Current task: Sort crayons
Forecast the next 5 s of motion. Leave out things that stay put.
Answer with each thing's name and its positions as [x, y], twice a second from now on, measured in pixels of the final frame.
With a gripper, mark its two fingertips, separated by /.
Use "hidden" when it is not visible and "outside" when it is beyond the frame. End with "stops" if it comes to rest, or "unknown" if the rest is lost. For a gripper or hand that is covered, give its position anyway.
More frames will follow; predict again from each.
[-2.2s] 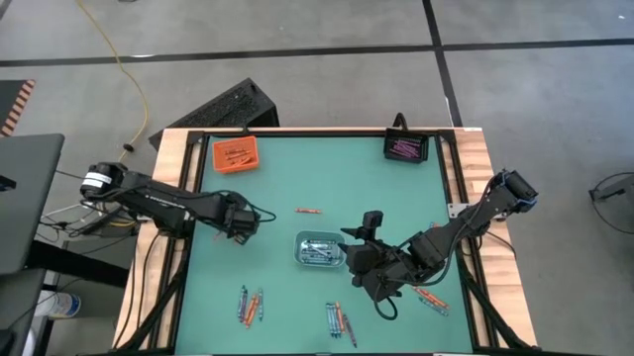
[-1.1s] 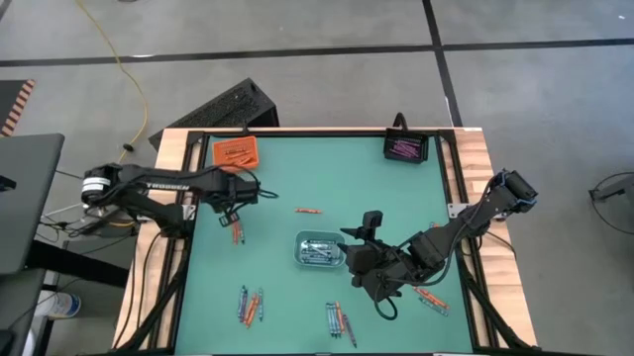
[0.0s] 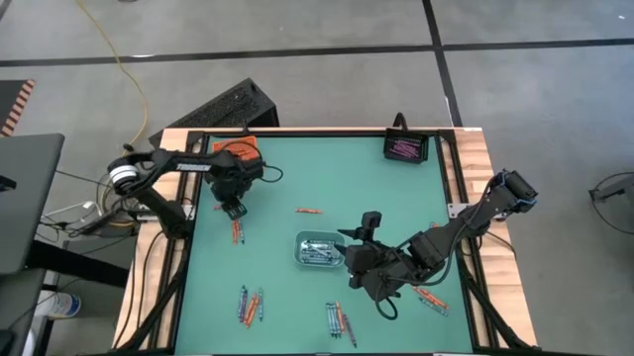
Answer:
orange crayon: [225, 207] [230, 207] [236, 192] [237, 170] [235, 156] stops
robot's left gripper: [222, 203]/[226, 209] [231, 205]/[232, 206] [233, 190]/[233, 190] [236, 155]/[236, 155] [233, 149]/[234, 151] [230, 145]/[232, 151] [251, 168]/[252, 175] [252, 222]/[252, 230] [248, 261]/[247, 269] [260, 263]/[259, 271] [266, 255]/[267, 263]
robot's right gripper: [335, 244]/[338, 230] [335, 245]/[338, 231] [335, 246]/[338, 232] [335, 246]/[338, 232] [335, 246]/[338, 232] [335, 246]/[338, 232] [329, 245]/[333, 231] [329, 243]/[332, 229] [324, 260]/[326, 245] [309, 239]/[311, 225] [299, 210]/[301, 201]

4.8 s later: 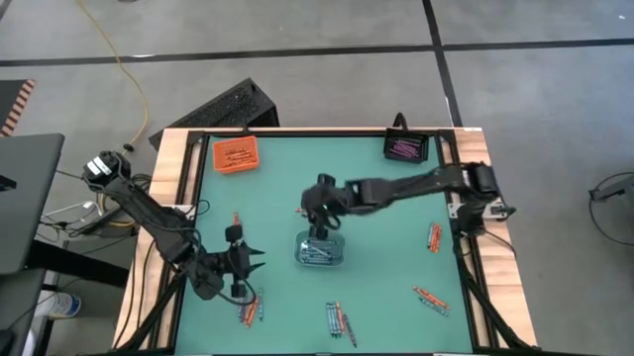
orange crayon: [308, 211] [308, 211] [310, 211] [309, 212] [309, 212] hidden hidden [273, 226] [268, 233] [266, 238] [267, 238]
robot's left gripper: [266, 255]/[266, 264] [266, 255]/[266, 263] [265, 258]/[265, 266] [266, 259]/[266, 267] [266, 259]/[266, 267] [266, 259]/[266, 267] [262, 227]/[265, 235] [261, 235]/[262, 245] [257, 239]/[258, 250] [268, 235]/[269, 244] [268, 239]/[268, 243]
robot's right gripper: [302, 218]/[304, 206] [299, 208]/[301, 199] [304, 215]/[305, 208] [307, 214]/[308, 211] [309, 214]/[309, 214] [302, 206]/[302, 206] [287, 206]/[287, 206] [272, 233]/[272, 233] stops

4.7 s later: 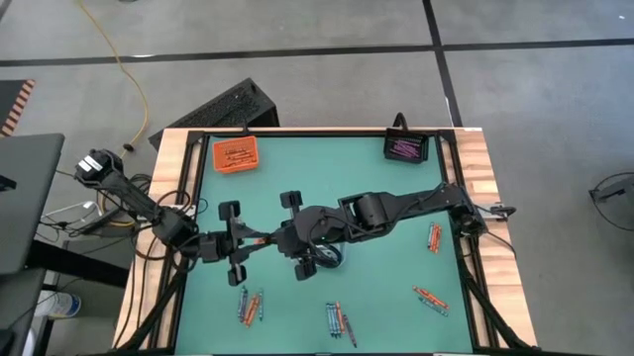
orange crayon: [266, 239] [267, 238] [267, 236] [270, 194] hidden hidden [233, 154] [235, 154] hidden hidden [235, 154]
robot's left gripper: [268, 239]/[269, 244] [268, 240]/[268, 243] [269, 237]/[269, 238] [280, 185]/[281, 186] [258, 147]/[258, 148] [239, 147]/[239, 148] [235, 151]/[237, 154] [234, 147]/[238, 154] [246, 164]/[249, 171] [262, 202]/[262, 211] [275, 229]/[274, 238]
robot's right gripper: [267, 238]/[267, 238] [273, 234]/[273, 234] [285, 223]/[285, 213] [336, 229]/[340, 212] [361, 258]/[363, 244] [366, 270]/[369, 255] [369, 276]/[373, 262] [370, 278]/[374, 263] [356, 284]/[356, 269] [357, 293]/[357, 278] [385, 297]/[388, 281]

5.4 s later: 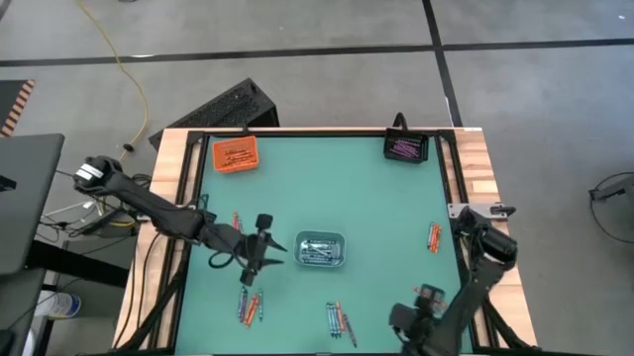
blue crayon: hidden [433, 306] [433, 306] [433, 306] [433, 306] [433, 306] [433, 306] [430, 305] [409, 300] [387, 296] [352, 279]
robot's left gripper: [287, 252]/[285, 262] [303, 280]/[298, 290] [313, 295]/[307, 304] [312, 295]/[307, 304] [312, 295]/[307, 304] [312, 295]/[307, 304] [313, 293]/[308, 302] [313, 293]/[307, 302] [312, 293]/[307, 302] [307, 283]/[302, 292] [283, 264]/[281, 273]
robot's right gripper: [416, 317]/[421, 301] [441, 329]/[449, 317] [437, 319]/[444, 310] [437, 315]/[444, 305] [434, 317]/[442, 307] [435, 318]/[442, 309] [435, 317]/[442, 308] [433, 320]/[439, 313] [434, 319]/[434, 318] [411, 312]/[411, 312] [359, 280]/[359, 280]

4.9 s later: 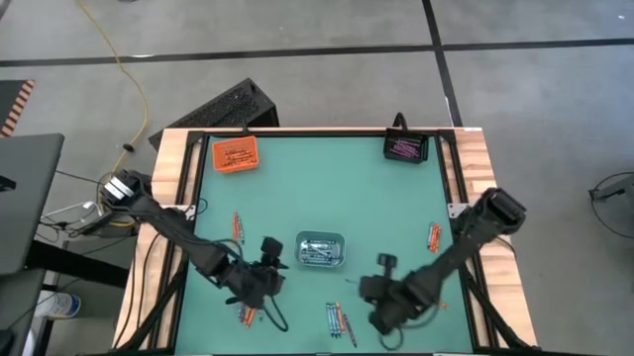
blue crayon: [358, 284] [331, 262] [316, 249] stops
red-orange crayon: [237, 223] [237, 223] [237, 223] [237, 223] [237, 223] [237, 223] [239, 223] [244, 222] [249, 220] stops
blue crayon: [242, 231] [242, 231] [242, 231] [242, 231] [242, 231] [242, 231] [243, 231] [248, 230] [253, 229] stops
robot's left gripper: [289, 268]/[286, 277] [257, 264]/[256, 273] [235, 290]/[234, 299] [228, 254]/[232, 262] [231, 231]/[236, 239] [225, 227]/[232, 233] [230, 227]/[237, 234] [229, 228]/[237, 235] [230, 234]/[231, 235] [238, 230]/[238, 230] [241, 190]/[241, 190]
robot's right gripper: [369, 286]/[369, 286] [333, 269]/[333, 269] [321, 252]/[321, 252] [321, 249]/[321, 249] [321, 252]/[321, 252] [325, 254]/[324, 248] [323, 255]/[322, 247] [323, 256]/[322, 248] [324, 257]/[322, 250] [326, 257]/[324, 250] [324, 264]/[322, 256]

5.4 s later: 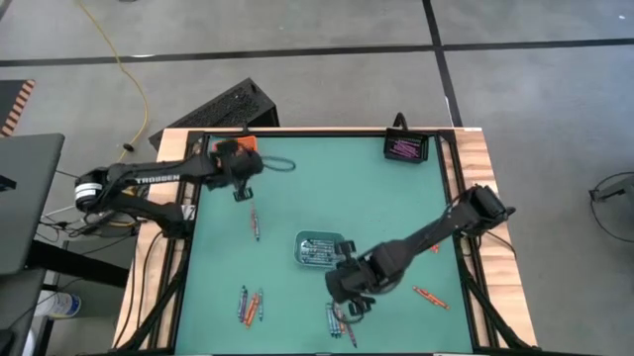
orange crayon: [425, 294] hidden hidden hidden hidden [425, 294] [425, 294] [425, 294] [422, 295] [421, 296] [379, 275]
robot's left gripper: [244, 166]/[244, 166] [238, 151]/[238, 151] [234, 153]/[235, 156] [234, 147]/[236, 152] [240, 145]/[243, 150] [270, 176]/[271, 181] [294, 220]/[293, 226] [293, 245]/[291, 252] [291, 251]/[288, 258] [291, 252]/[288, 258] [293, 257]/[290, 264]
robot's right gripper: [339, 286]/[337, 277] [355, 311]/[354, 301] [363, 322]/[362, 312] [364, 317]/[363, 307] [376, 311]/[377, 301] [427, 332]/[430, 323] [446, 323]/[451, 316] [443, 307]/[447, 300] [443, 307]/[446, 301] [447, 306]/[448, 306] [437, 286]/[437, 286]

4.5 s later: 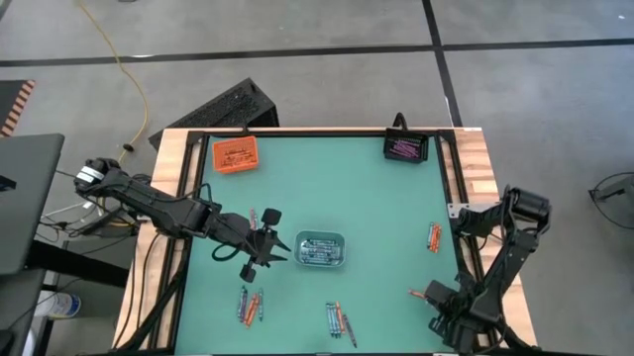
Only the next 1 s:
orange crayon: [421, 296] [379, 275] [336, 255]
robot's right gripper: [447, 306]/[448, 306] [437, 286]/[437, 286] [346, 254]/[346, 254]

